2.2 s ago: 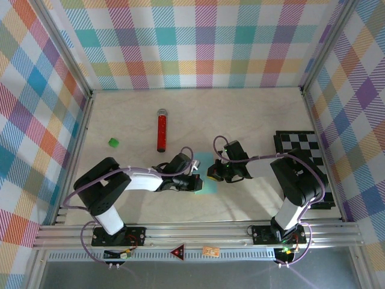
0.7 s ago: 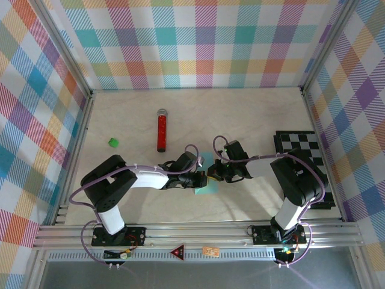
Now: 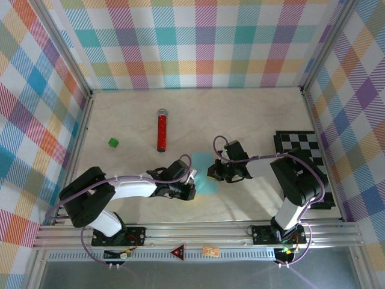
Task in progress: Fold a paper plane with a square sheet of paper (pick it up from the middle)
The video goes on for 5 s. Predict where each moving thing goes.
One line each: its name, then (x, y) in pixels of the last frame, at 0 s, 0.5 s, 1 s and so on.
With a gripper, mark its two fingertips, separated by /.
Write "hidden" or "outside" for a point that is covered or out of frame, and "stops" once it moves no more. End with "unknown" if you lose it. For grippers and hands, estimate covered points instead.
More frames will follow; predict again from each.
light blue folded paper: (204, 173) (204, 173) (204, 173) (204, 173) (204, 173) (204, 173) (204, 172) (204, 172) (205, 172) (206, 171) (214, 168)
robot's left gripper: (194, 195)/(194, 195) (203, 186)/(203, 186) (197, 195)/(197, 195) (199, 177)/(199, 177) (199, 177)/(199, 177) (199, 178)/(199, 178) (199, 178)/(199, 178) (199, 178)/(200, 178) (200, 178)/(200, 178) (200, 178)/(200, 178) (186, 171)/(187, 171)
robot's right gripper: (208, 175)/(208, 175) (208, 175)/(208, 175) (208, 175)/(208, 176) (208, 165)/(212, 166) (214, 184)/(219, 186) (212, 187)/(218, 190) (207, 183)/(214, 186) (206, 174)/(213, 177) (209, 172)/(211, 174) (210, 171)/(210, 171) (217, 164)/(217, 165)

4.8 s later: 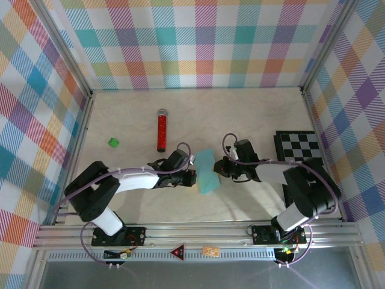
light blue folded paper: (206, 171) (225, 165) (231, 164) (225, 164) (212, 168) (201, 171) stops
robot's left gripper: (194, 179)/(195, 179) (172, 161)/(176, 161) (155, 161)/(159, 160) (142, 174)/(147, 173) (129, 171)/(134, 169) (134, 166)/(140, 164) (170, 165)/(175, 163) (184, 174)/(189, 171) (186, 174)/(192, 171) (188, 177)/(192, 175) (190, 178)/(190, 178)
robot's right gripper: (213, 170)/(213, 170) (226, 162)/(226, 162) (234, 163)/(235, 163) (226, 161)/(226, 161) (209, 165)/(209, 165) (183, 172)/(193, 169) (208, 164)/(211, 165) (206, 171)/(206, 171) (207, 174)/(208, 174) stops

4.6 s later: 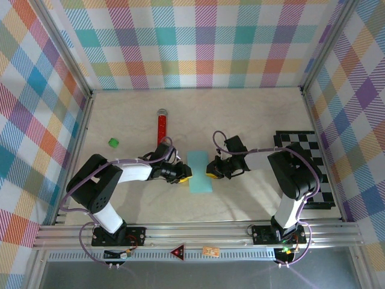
light blue folded paper: (199, 172) (198, 170) (198, 169) (197, 168) (197, 168) (197, 168) (197, 168) (194, 168) (192, 169) (191, 171) (191, 173)
robot's left gripper: (189, 177)/(192, 176) (190, 177)/(190, 177) (190, 172)/(190, 172) (190, 171)/(190, 171) (189, 171)/(190, 171) (190, 171)/(190, 171) (190, 171)/(190, 171) (189, 171)/(190, 170) (174, 163)/(183, 159) (189, 153)/(190, 152) (194, 160)/(194, 159)
robot's right gripper: (207, 174)/(208, 174) (205, 172)/(209, 174) (201, 173)/(207, 171) (190, 193)/(195, 183) (193, 184)/(197, 176) (196, 183)/(199, 178) (195, 182)/(197, 178) (196, 181)/(196, 180) (191, 178)/(191, 178) (190, 182)/(191, 182) (190, 184)/(191, 184)

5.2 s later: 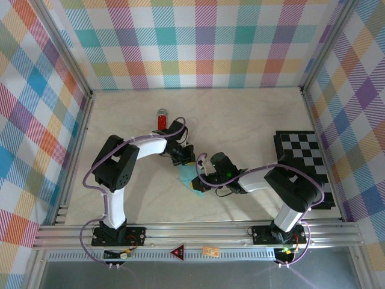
robot's left gripper: (194, 163)/(194, 163) (195, 163)/(195, 163) (195, 163)/(195, 163) (195, 163)/(195, 163) (196, 163)/(196, 163) (196, 163)/(196, 163) (196, 163)/(196, 163) (196, 163)/(196, 163) (190, 154)/(191, 154) (184, 174)/(184, 174) (188, 178)/(189, 178)

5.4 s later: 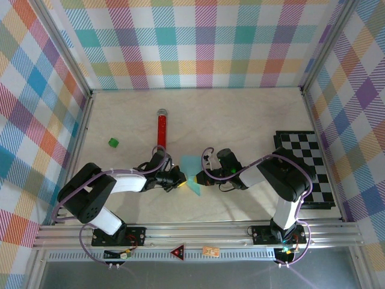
robot's right gripper: (195, 179)/(196, 179) (195, 179)/(196, 179) (195, 178)/(198, 177) (194, 173)/(196, 173) (192, 187)/(193, 187) (199, 193)/(199, 193) (193, 188)/(193, 188) (198, 193)/(199, 193) (193, 190)/(194, 190) (202, 201)/(203, 201) (190, 188)/(191, 188)

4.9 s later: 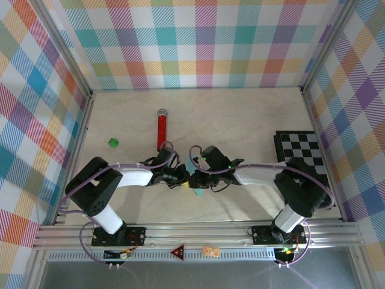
robot's left gripper: (190, 180)/(190, 180) (187, 180)/(187, 180) (187, 180)/(187, 180) (189, 176)/(189, 176) (183, 177)/(183, 177) (177, 173)/(177, 173) (186, 173)/(186, 173) (187, 177)/(187, 177) stops
robot's right gripper: (189, 186)/(191, 186) (200, 199)/(201, 199) (191, 189)/(192, 189) (193, 190)/(193, 190) (193, 190)/(193, 190) (194, 190)/(194, 190) (194, 190)/(195, 190) (192, 186)/(193, 186) (193, 187)/(194, 187) (189, 184)/(189, 184) (200, 196)/(200, 195)

